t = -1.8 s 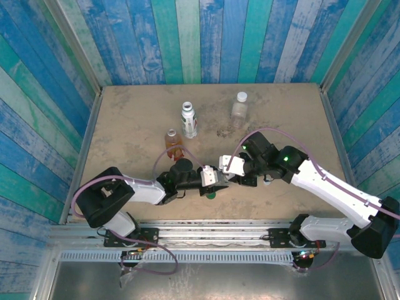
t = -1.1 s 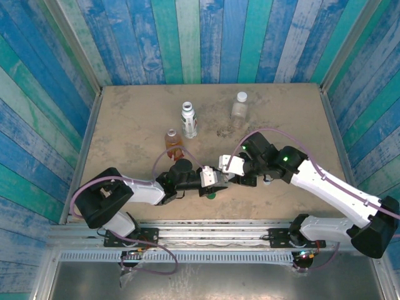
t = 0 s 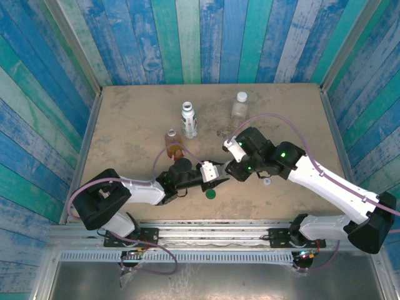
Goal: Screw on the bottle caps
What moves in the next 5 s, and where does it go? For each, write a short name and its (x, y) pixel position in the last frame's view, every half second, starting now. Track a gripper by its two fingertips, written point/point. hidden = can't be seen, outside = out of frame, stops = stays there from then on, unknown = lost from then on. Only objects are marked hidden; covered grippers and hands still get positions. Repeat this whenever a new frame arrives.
small clear bottle: (223, 172) (225, 175) (223, 175) (221, 174) (220, 173) (222, 170) (222, 170) (224, 151) (222, 135) (218, 124) hidden
plain white cap: (229, 167) (229, 171) (227, 171) (226, 170) (225, 167) (223, 163) (223, 162) (225, 140) (223, 123) (218, 111) hidden
robot's left gripper: (224, 166)/(228, 178) (224, 170)/(227, 183) (224, 171)/(226, 184) (223, 170)/(225, 183) (220, 166)/(224, 178) (223, 166)/(226, 178) (223, 165)/(227, 178) (207, 156)/(218, 176) (185, 148)/(202, 163) (171, 151)/(189, 161) (166, 152)/(185, 160)
robot's right gripper: (227, 170)/(234, 163) (232, 180)/(236, 161) (228, 178)/(228, 164) (225, 176)/(227, 167) (222, 176)/(231, 161) (225, 176)/(233, 160) (219, 169)/(224, 160) (223, 149)/(230, 143) (216, 118)/(223, 114) (214, 116)/(221, 112) (212, 114)/(226, 105)

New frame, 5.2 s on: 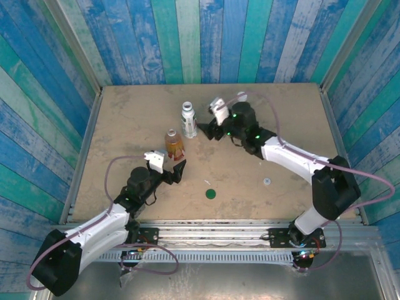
amber tea bottle: (174, 145) (174, 145) (174, 145) (195, 152) (216, 160) (224, 163) (224, 163) (224, 163) (223, 165) (221, 167) (221, 169)
robot's left gripper: (167, 153)/(185, 161) (167, 154)/(185, 162) (167, 154)/(185, 162) (171, 153)/(188, 164) (192, 152)/(206, 166) (216, 152)/(227, 169) (224, 150)/(233, 164) (226, 150)/(233, 161) (225, 154)/(231, 165) (221, 156)/(228, 168) (221, 158)/(227, 169)
robot's right gripper: (198, 125)/(210, 112) (170, 142)/(178, 130) (166, 136)/(171, 129) (177, 137)/(180, 132) (216, 146)/(221, 142) (222, 148)/(228, 145) (222, 148)/(228, 145) (222, 148)/(228, 145) (234, 149)/(255, 140) (256, 169)/(277, 168) (263, 179)/(273, 179)

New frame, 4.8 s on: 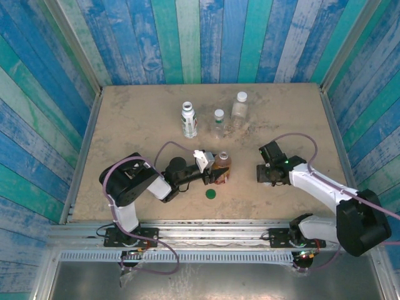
robot's right gripper: (260, 175)/(275, 175) (264, 181)/(272, 181) (263, 181)/(269, 181) (256, 180)/(262, 180) (242, 167)/(249, 165) (228, 153)/(235, 150) (223, 158)/(230, 155) (222, 158)/(228, 155) stops

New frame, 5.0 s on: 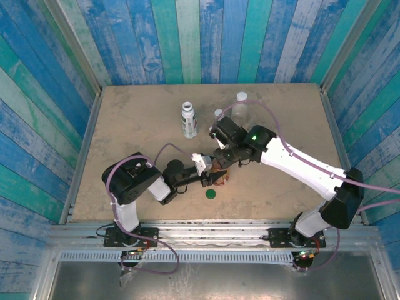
robot's right gripper: (219, 159)/(225, 155) (220, 158)/(225, 154) (220, 158)/(226, 154) (218, 160)/(231, 153) (227, 151)/(236, 148) (223, 153)/(228, 151) (224, 156)/(226, 155) (227, 161)/(231, 160) (226, 153)/(228, 153) stops

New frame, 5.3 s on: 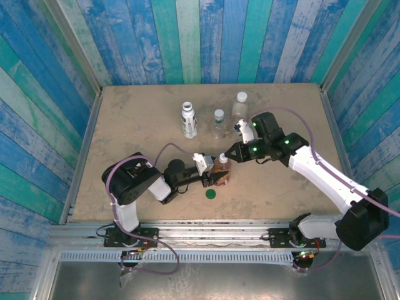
amber tea bottle: (221, 169) (221, 169) (221, 169) (221, 169) (221, 169) (220, 170) (218, 171) (216, 171) (216, 171) (215, 169) (212, 164)
white cap with printed mark: (223, 157) (223, 156) (223, 157) (223, 156) (223, 157) (223, 158) (224, 164) (223, 168) (222, 168) (222, 165) (219, 158)
robot's left gripper: (222, 160)/(227, 172) (222, 160)/(227, 171) (222, 160)/(227, 172) (222, 160)/(227, 171) (222, 160)/(227, 172) (221, 160)/(226, 172) (218, 162)/(223, 176) (218, 164)/(223, 178) (217, 166)/(221, 180) (216, 164)/(221, 178) (211, 154)/(218, 167)
robot's right gripper: (225, 156)/(227, 155) (229, 158)/(233, 158) (224, 153)/(225, 153) (228, 160)/(231, 160) (225, 154)/(226, 153) (228, 163)/(234, 160) (234, 175)/(236, 159) (228, 173)/(227, 163) (226, 172)/(225, 164) (223, 171)/(223, 164) (218, 157)/(224, 155)

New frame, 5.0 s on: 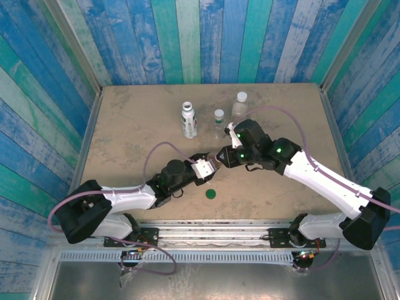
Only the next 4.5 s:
robot's right gripper: (218, 157)/(225, 155) (226, 164)/(231, 146) (224, 170)/(221, 158) (222, 166)/(222, 159) (217, 154)/(226, 150) (226, 165)/(227, 148) (224, 164)/(223, 158) (218, 156)/(223, 153) (223, 163)/(228, 148) (223, 167)/(221, 156)

